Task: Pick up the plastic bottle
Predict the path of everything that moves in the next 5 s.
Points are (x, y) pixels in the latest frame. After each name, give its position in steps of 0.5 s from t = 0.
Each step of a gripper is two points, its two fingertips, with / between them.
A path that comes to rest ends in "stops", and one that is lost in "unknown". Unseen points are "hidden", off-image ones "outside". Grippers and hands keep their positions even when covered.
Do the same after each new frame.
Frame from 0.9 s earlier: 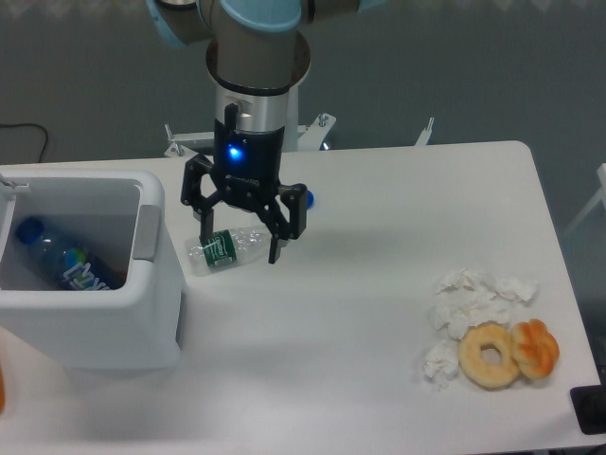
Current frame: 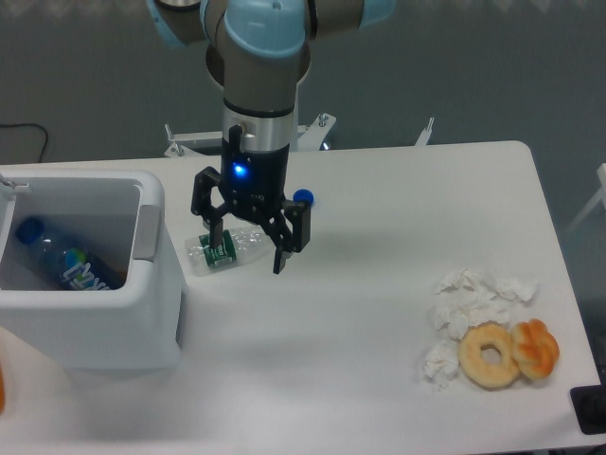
gripper: (275, 270)/(217, 247) (272, 280)/(221, 252) (275, 285)/(239, 249) (287, 257)/(262, 218) (290, 248)/(272, 208) (291, 251)/(274, 210) (289, 248)/(272, 207) (290, 256)/(272, 217) (288, 261)/(270, 225) (287, 258)/(271, 221) (284, 256)/(270, 219)

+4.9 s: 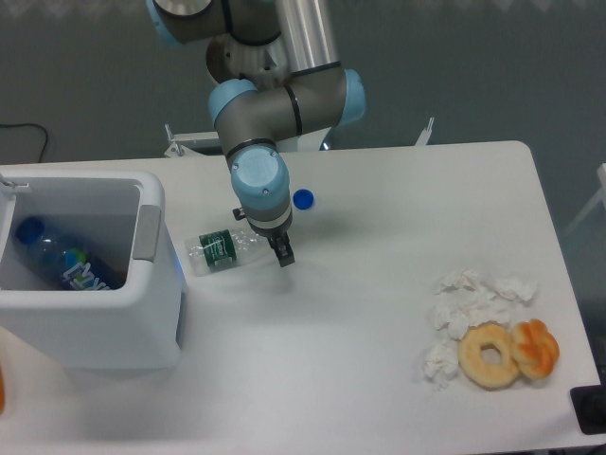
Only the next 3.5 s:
clear plastic bottle with green label: (232, 247) (232, 246) (232, 246) (232, 247) (241, 251) (253, 249) (274, 233) (284, 224)
gripper: (285, 256)/(270, 219) (284, 254)/(272, 224) (283, 251)/(274, 228) (282, 248)/(276, 232) (290, 249)/(283, 233) (310, 252)/(301, 235) (333, 236)/(326, 218) (347, 222)/(338, 206)

